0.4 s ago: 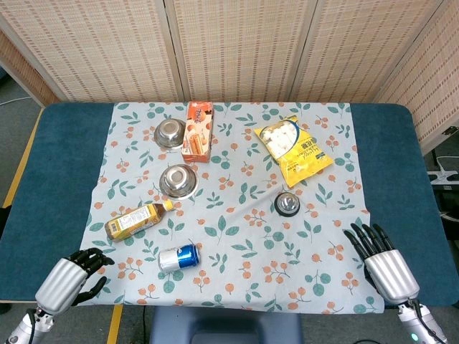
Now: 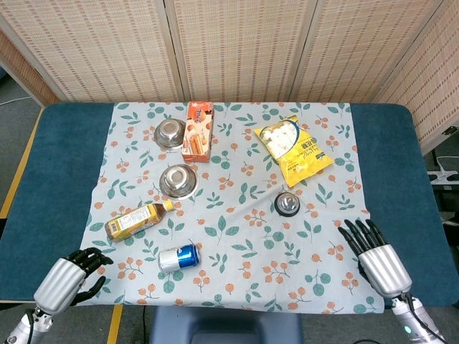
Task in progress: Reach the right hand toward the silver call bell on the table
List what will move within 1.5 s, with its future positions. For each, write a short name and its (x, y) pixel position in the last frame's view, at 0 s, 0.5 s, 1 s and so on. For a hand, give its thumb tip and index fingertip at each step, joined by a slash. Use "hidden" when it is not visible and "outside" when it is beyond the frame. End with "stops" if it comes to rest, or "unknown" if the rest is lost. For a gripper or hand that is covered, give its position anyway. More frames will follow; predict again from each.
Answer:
right robot hand: (359, 262)/(339, 228) (314, 228)/(295, 205) (297, 216)/(277, 196) (296, 214)/(276, 193)

